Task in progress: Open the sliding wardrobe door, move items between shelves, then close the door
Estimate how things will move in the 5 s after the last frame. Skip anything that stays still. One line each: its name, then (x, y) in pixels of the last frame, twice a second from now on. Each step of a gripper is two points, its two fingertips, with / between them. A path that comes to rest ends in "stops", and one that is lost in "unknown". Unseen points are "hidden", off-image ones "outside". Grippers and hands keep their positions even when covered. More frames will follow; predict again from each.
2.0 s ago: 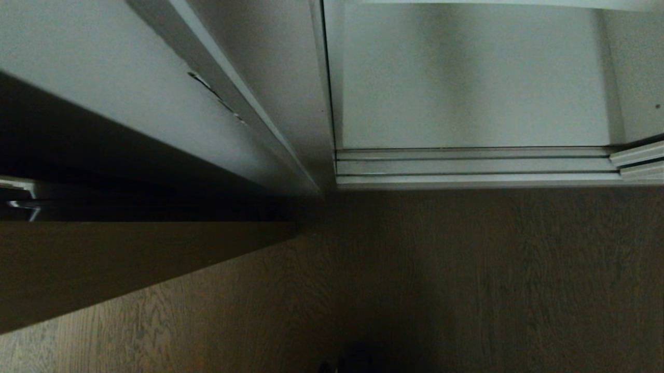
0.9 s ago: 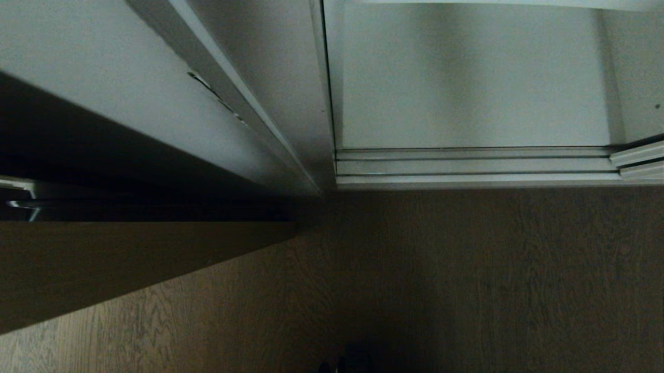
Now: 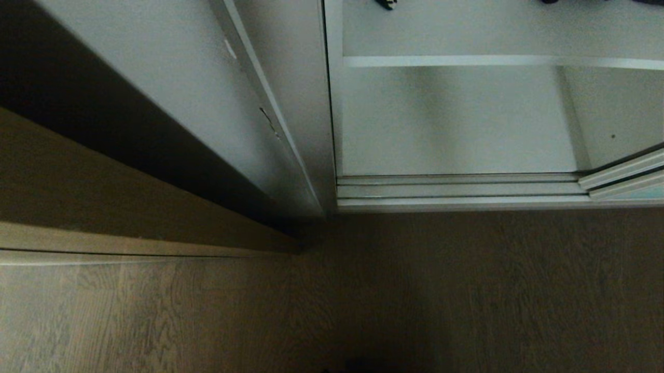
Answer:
light blue sliding wardrobe door: (635, 188) (631, 197) (626, 207) (622, 216) (620, 223) (619, 225) (619, 226) (618, 227) stops

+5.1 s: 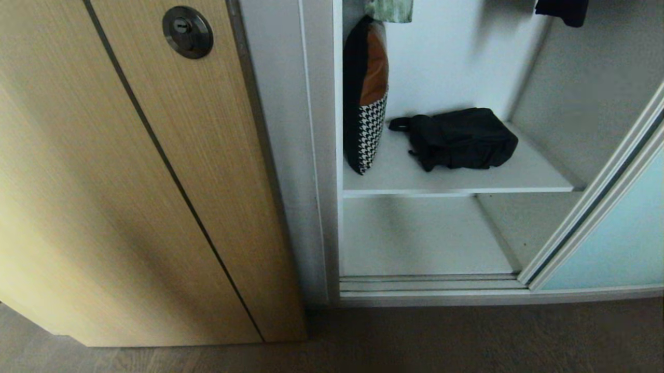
light blue sliding wardrobe door: (616, 231) (611, 219) (605, 207) (597, 190) (582, 172) (566, 161) (558, 156) (553, 154) stops

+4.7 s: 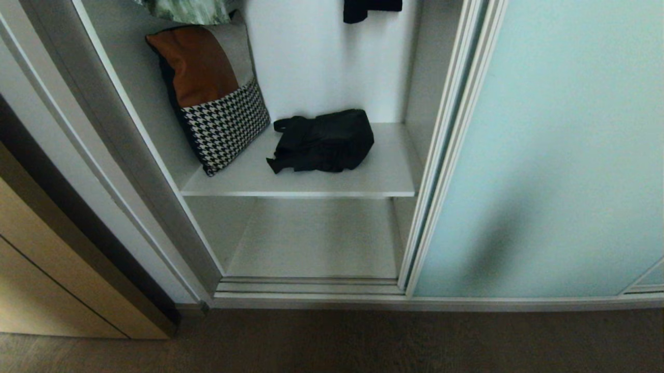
robot's right gripper: outside outside (662, 111)/(662, 112) (528, 103)/(529, 104) (476, 128)/(476, 129) (462, 131)/(463, 132) (465, 127)/(465, 127) (466, 129)/(466, 129) (454, 128)/(454, 129) (427, 136)/(427, 137) (399, 141)/(400, 141)

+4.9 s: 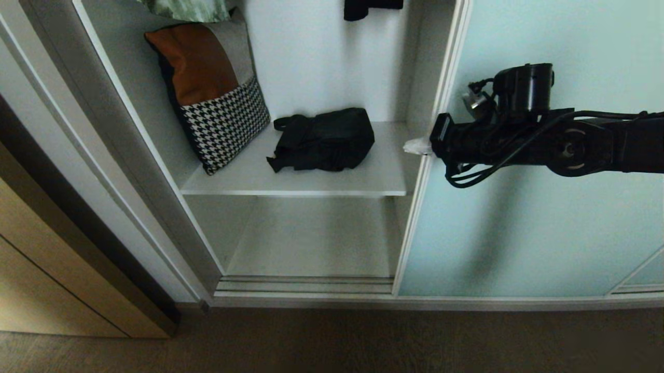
light blue sliding wardrobe door: (541, 149) (541, 149) (541, 149) (541, 149) (540, 149) (538, 149) (537, 149) (528, 147) (518, 145) (508, 143) (507, 143)
robot's right gripper: (399, 138)/(400, 138) (423, 136)/(423, 137) (441, 119)/(441, 120) (433, 124)/(434, 125) (435, 128)/(435, 129) (436, 129)/(436, 130) (430, 130)/(430, 130) (408, 134)/(408, 135) (376, 136)/(376, 136) (336, 152)/(337, 153) (366, 137)/(366, 138)

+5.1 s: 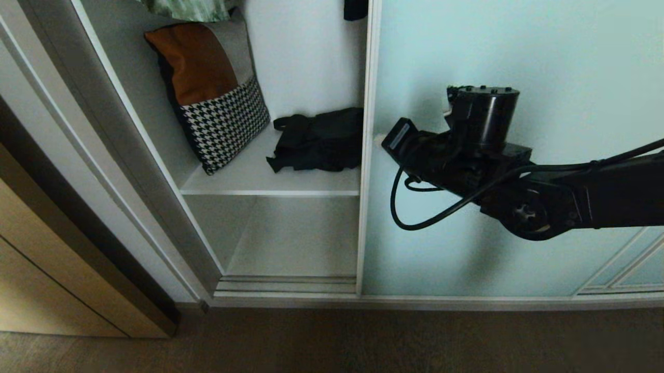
light blue sliding wardrobe door: (506, 143) (507, 143) (507, 143) (507, 143) (500, 142) (491, 140) (480, 138) (473, 136) stops
robot's right gripper: (368, 132)/(368, 132) (366, 123)/(366, 123) (368, 127)/(368, 128) (375, 129)/(375, 130) (366, 132)/(367, 132) (340, 138)/(341, 139) (315, 160)/(316, 160) (312, 156)/(313, 157) (443, 83)/(444, 84) (655, 63)/(655, 65) outside

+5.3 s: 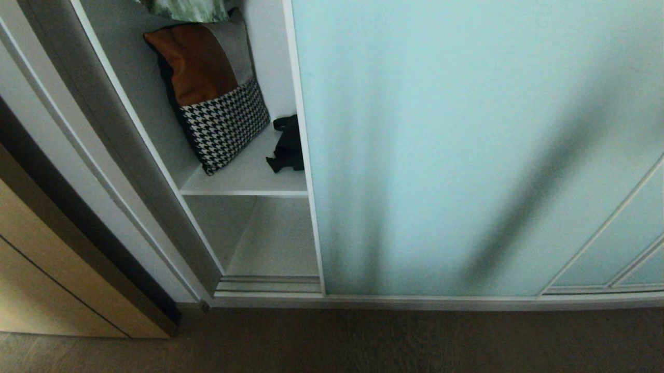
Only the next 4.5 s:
robot's right gripper: outside outside outside outside outside (644, 174)/(643, 175) (631, 181)/(631, 182) (629, 182)/(629, 183) (621, 184)/(621, 185) (595, 189)/(595, 189)

